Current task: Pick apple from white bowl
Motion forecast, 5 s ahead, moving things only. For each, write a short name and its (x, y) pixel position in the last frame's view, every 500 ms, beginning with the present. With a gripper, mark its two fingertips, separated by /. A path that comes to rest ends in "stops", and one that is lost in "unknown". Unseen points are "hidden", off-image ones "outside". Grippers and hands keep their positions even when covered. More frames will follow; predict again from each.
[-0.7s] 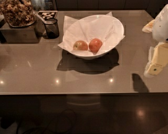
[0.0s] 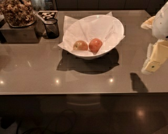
white robot gripper with yellow fingers: (144, 72)/(142, 27) (126, 54)/(122, 14) (108, 36)/(101, 1) (105, 32)/(99, 1) (100, 28)/(96, 10) (96, 26)/(94, 20) (95, 34)/(93, 23) (96, 38)/(94, 27) (98, 43)/(95, 29) (101, 48)/(97, 29) (101, 50)/(96, 29)

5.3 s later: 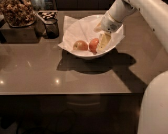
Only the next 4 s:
red apple: (96, 45) (96, 45) (96, 45) (96, 45) (96, 45) (96, 45) (96, 42) (96, 37) (97, 32)
white robot gripper with yellow fingers: (98, 51)/(95, 31) (98, 50)/(96, 30) (97, 50)/(96, 31) (94, 50)/(94, 34) (91, 51)/(91, 36) (94, 53)/(93, 39) (95, 51)/(94, 37) (95, 47)/(95, 32) (96, 42)/(97, 27)

